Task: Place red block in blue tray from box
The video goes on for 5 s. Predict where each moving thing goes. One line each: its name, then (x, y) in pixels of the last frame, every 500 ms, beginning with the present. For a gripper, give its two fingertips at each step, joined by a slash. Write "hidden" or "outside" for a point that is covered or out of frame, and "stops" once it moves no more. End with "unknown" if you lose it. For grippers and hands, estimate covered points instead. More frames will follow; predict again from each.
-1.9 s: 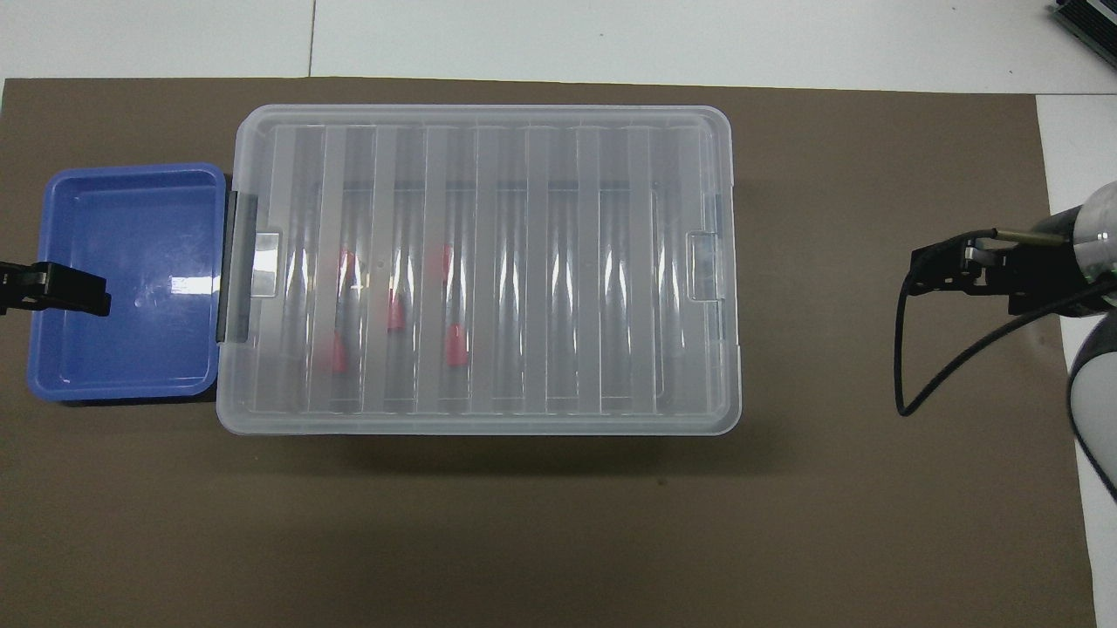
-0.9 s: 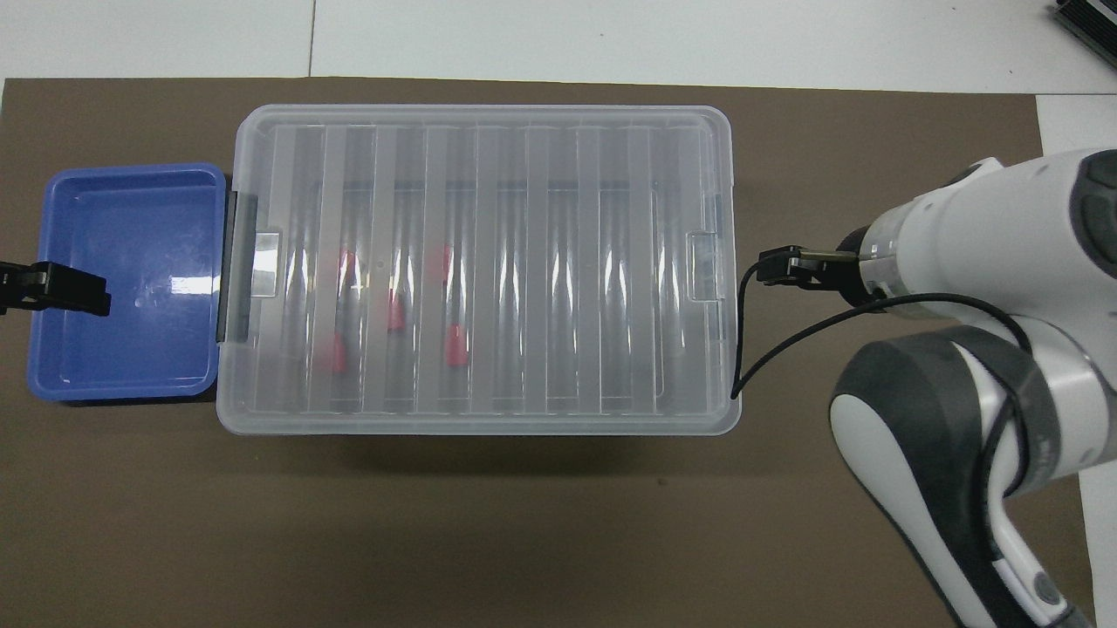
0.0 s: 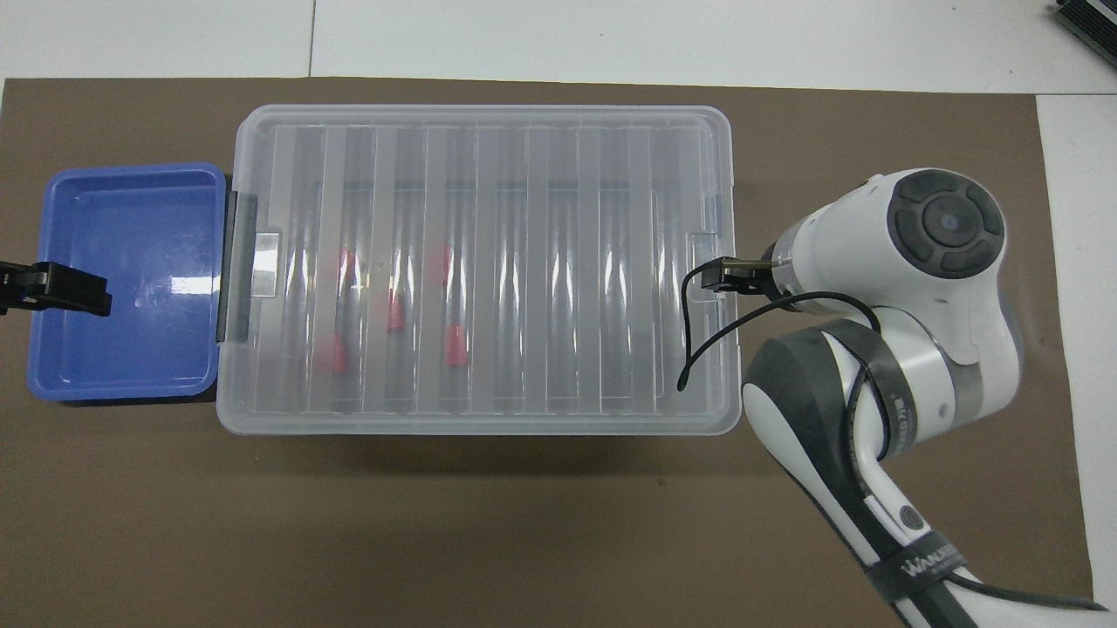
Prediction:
clear plastic lid: (482, 269) (533, 269) (606, 269) (636, 269) (658, 269) (660, 269) (674, 269) stops
red block: (391, 312) (391, 312) (391, 312) (391, 312) (391, 312) (391, 312) (394, 313) (396, 314) (391, 309) (305, 266) (151, 252)
left gripper: (105, 283)/(108, 309) (124, 279)/(127, 305) (281, 249)/(284, 275) (344, 232)/(347, 257) (400, 247)/(394, 272) (402, 280)/(391, 306) (409, 293)/(396, 319) (410, 302)/(396, 325) (407, 297)/(395, 320) (324, 247)/(313, 273) (165, 236)/(160, 260)
right gripper: (716, 267)/(716, 286) (763, 271)/(763, 290) (837, 284)/(840, 302) (866, 288)/(870, 305) (887, 291)/(890, 309) (889, 291)/(893, 309) (904, 291)/(907, 309) (911, 291)/(914, 309) (908, 283)/(911, 302) (904, 263)/(904, 287) (929, 247)/(928, 276)

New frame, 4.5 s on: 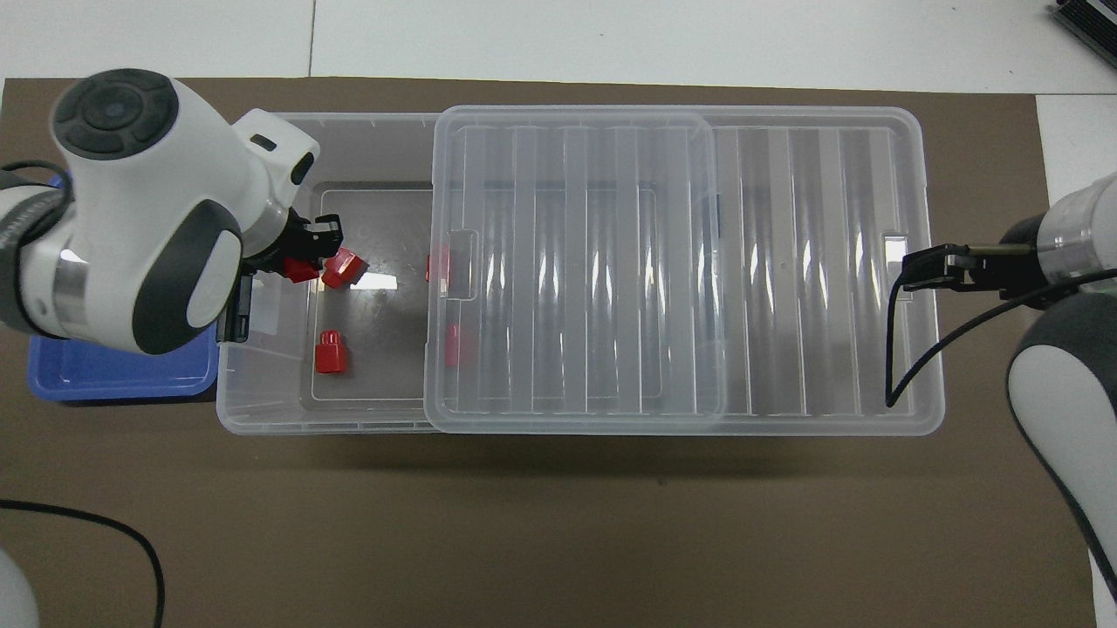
clear plastic lid: (681, 269) (681, 269) (681, 269) (681, 269) (681, 269) (669, 269) (607, 269) (537, 269) (487, 269) stops
red block: (300, 263) (144, 251) (90, 251) (142, 262) (154, 264) stops
left gripper: (319, 244)/(309, 270) (158, 236)/(153, 260) (99, 243)/(99, 267) (149, 260)/(147, 281) (164, 263)/(162, 284) (174, 264)/(173, 285) (117, 249)/(120, 273) (91, 261)/(95, 286) (143, 256)/(143, 286) (137, 256)/(138, 286) (127, 256)/(130, 285)
right gripper: (904, 262)/(904, 286) (930, 246)/(928, 276) (922, 246)/(920, 275) (956, 230)/(953, 258) (955, 233)/(954, 260) (927, 235)/(927, 259) (847, 241)/(847, 261) (770, 254)/(770, 273) (724, 267)/(726, 285) (734, 268)/(736, 286) (801, 263)/(801, 285)

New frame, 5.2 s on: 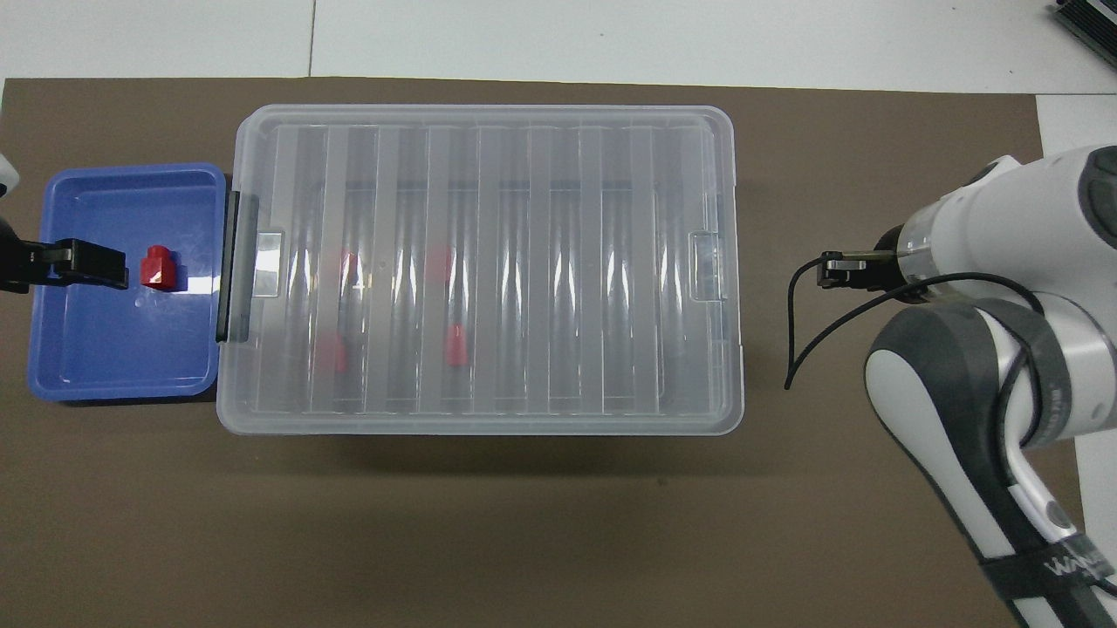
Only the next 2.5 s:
right gripper: (822, 262)/(822, 284) (870, 248)/(869, 274) (916, 234)/(915, 264) (923, 248)/(923, 279) (914, 256)/(914, 288) (914, 256)/(914, 288)

